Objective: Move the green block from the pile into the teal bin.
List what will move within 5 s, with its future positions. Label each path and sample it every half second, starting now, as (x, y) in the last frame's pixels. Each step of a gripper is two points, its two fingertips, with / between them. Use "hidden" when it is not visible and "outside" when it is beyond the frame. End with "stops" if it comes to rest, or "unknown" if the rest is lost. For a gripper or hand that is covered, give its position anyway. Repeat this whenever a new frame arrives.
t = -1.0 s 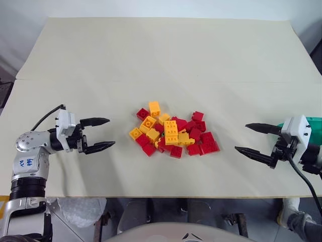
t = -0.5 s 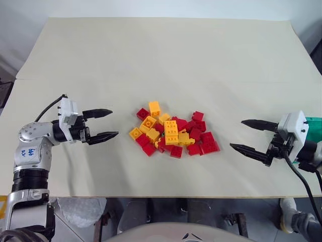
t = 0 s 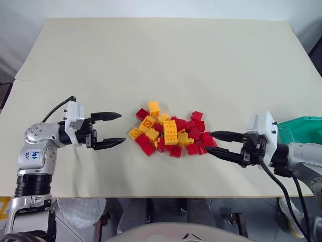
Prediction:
green block: (168, 133) (168, 133) hidden (169, 122) (172, 122) (171, 121) (194, 117) (244, 108) (291, 100) hidden (305, 137)
long yellow block: (171, 132) (170, 128) (168, 103) (168, 65) (174, 65) (172, 64) (172, 64) (173, 64) stops
small red block: (175, 122) (175, 122) hidden (168, 100) (172, 100) (170, 100) (170, 100) (171, 99) stops
red block: (181, 125) (180, 121) (182, 108) (190, 99) (194, 100) (192, 99) hidden hidden (194, 98) stops
small red block: (190, 126) (189, 123) (185, 113) (183, 105) (186, 105) (185, 105) hidden hidden (187, 104) stops
left gripper: (122, 115)/(126, 139) (124, 120)/(125, 146) (122, 118)/(122, 146) (123, 115)/(124, 143) (122, 113)/(124, 140) (122, 112)/(125, 139) (132, 111)/(135, 137) (150, 103)/(154, 130) (169, 97)/(174, 124) (177, 99)/(181, 124) (146, 102)/(153, 124)
right gripper: (209, 134)/(204, 148) (166, 150)/(167, 152) (159, 129)/(161, 130) (200, 107)/(200, 114) (244, 114)/(236, 135) (202, 105)/(195, 129) (194, 108)/(189, 126) (240, 103)/(236, 115) (287, 102)/(283, 108) (320, 114)/(311, 123) (288, 110)/(275, 129)

